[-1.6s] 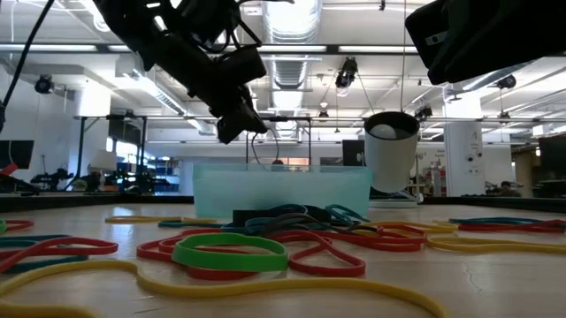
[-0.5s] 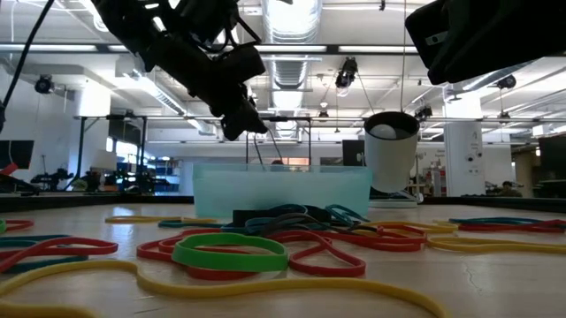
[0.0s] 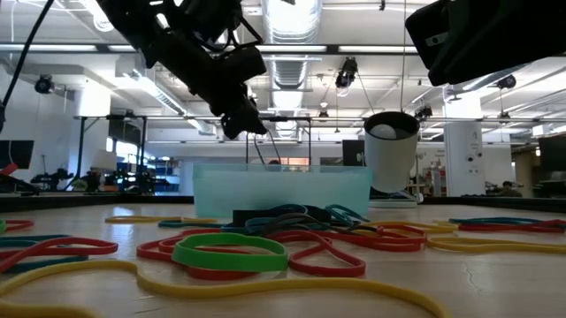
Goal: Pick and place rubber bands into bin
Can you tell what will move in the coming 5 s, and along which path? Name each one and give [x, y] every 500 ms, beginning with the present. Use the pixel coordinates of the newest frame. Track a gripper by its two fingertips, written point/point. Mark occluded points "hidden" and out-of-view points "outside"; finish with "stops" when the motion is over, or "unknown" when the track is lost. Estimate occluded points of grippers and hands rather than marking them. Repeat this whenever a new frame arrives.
robot's left gripper: [259, 123]/[262, 129] [257, 137]/[258, 141] [208, 117]/[205, 119] [135, 122]/[121, 120] [98, 125]/[78, 121] [86, 125]/[63, 121] stops
robot's right gripper: [446, 81]/[435, 83] [447, 82]/[436, 84] [449, 88]/[438, 91] [438, 105]/[427, 106] [457, 143]/[445, 143] [474, 187]/[465, 185] [465, 202]/[459, 199] [472, 212]/[466, 209] [477, 227]/[471, 224] [483, 228]/[477, 225] [482, 229]/[479, 227]

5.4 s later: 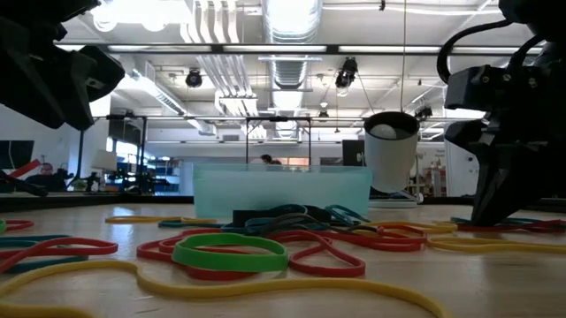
blue rubber band: [502, 222] [460, 188] [417, 155] [363, 145] [309, 135] hidden hidden hidden hidden hidden hidden
robot's left gripper: [86, 126]/[63, 123] [86, 126]/[63, 123] [86, 128]/[63, 124] [86, 128]/[63, 124] [88, 127]/[65, 124] [89, 127]/[65, 124] [89, 126]/[66, 123] [39, 161]/[13, 156] [9, 214]/outside [6, 212]/outside [5, 223]/outside
robot's right gripper: [480, 227]/[480, 227] [455, 181]/[455, 181] [394, 107]/[394, 107] [346, 67]/[346, 67] [293, 83]/[293, 83] [282, 109]/[282, 109] [284, 128]/[285, 128] [310, 114]/[304, 116] [385, 52]/[367, 60] outside outside

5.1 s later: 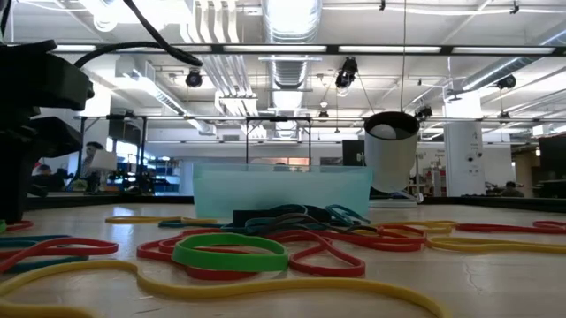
green rubber band: [1, 226] hidden hidden [14, 155] [168, 97] [219, 117] [240, 131] hidden hidden hidden hidden
robot's left gripper: [4, 227]/outside outside outside [45, 137]/[43, 137] [196, 80]/[195, 81] [235, 102]/[235, 102] [251, 111]/[251, 111] [250, 160]/[250, 160] [248, 160]/[248, 164] [188, 132]/[184, 131] [157, 78]/[146, 74]
robot's right gripper: outside outside outside outside outside outside/[481, 2] outside/[481, 4] [505, 1]/[482, 8] [506, 9]/[484, 15] [434, 29]/[419, 32] [328, 102]/[321, 101]

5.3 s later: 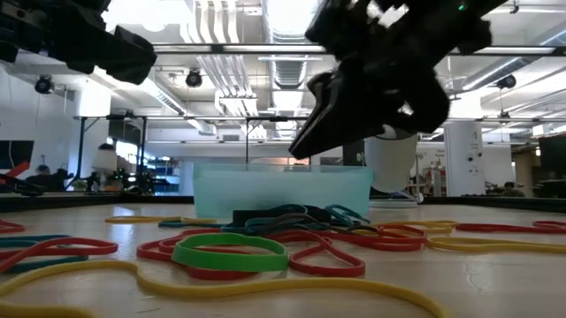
robot's right gripper: [296, 156]/[293, 154] [306, 175]/[305, 174] [300, 203]/[296, 199] [314, 212]/[309, 208] [315, 203]/[310, 199] [319, 206]/[313, 203] [312, 226]/[307, 222] [317, 219]/[314, 216] [317, 217]/[307, 210] [314, 208]/[304, 201] [314, 217]/[306, 210]

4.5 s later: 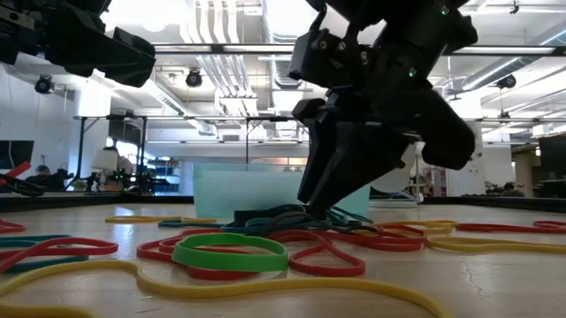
wide black rubber band: [284, 217] [283, 217] [283, 217] [295, 211] [327, 194] [360, 177] [355, 134] [350, 91] hidden hidden hidden
blue rubber band: [307, 217] [307, 217] [307, 216] [317, 214] [342, 209] [367, 205] [350, 212] [332, 219] [325, 222] stops
robot's right gripper: [314, 208]/[304, 201] [314, 217]/[306, 210] [315, 219]/[313, 218] [319, 185]/[319, 185] [333, 68]/[333, 68] [375, 133]/[374, 133] [369, 70]/[369, 70] [354, 30]/[354, 30] [294, 80]/[294, 80] [285, 124]/[285, 124] [282, 126]/[283, 125]

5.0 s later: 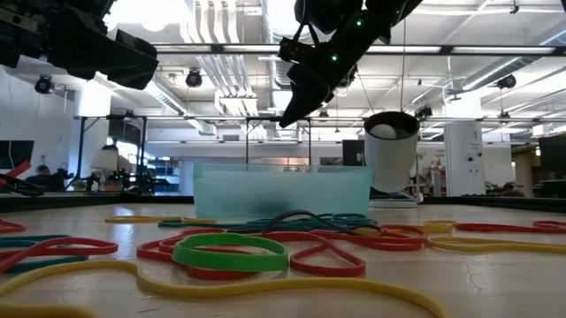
red rubber band: [5, 226] [5, 226] [5, 226] [5, 226] [5, 226] [5, 226] [5, 226] [5, 226] [7, 225] [58, 190] [153, 140]
robot's left gripper: [155, 63]/[143, 58] [155, 63]/[143, 59] [135, 114]/[123, 109] [103, 173]/[89, 168] [30, 189]/[9, 178] outside outside outside outside [30, 192]/[30, 192] [184, 89]/[184, 90]
robot's right gripper: [282, 126]/[283, 125] [290, 133]/[292, 132] [320, 124]/[314, 126] [398, 51]/[377, 60] outside [490, 10]/[460, 21] [489, 3]/[457, 15] outside/[455, 11] [484, 3]/[457, 14] stops

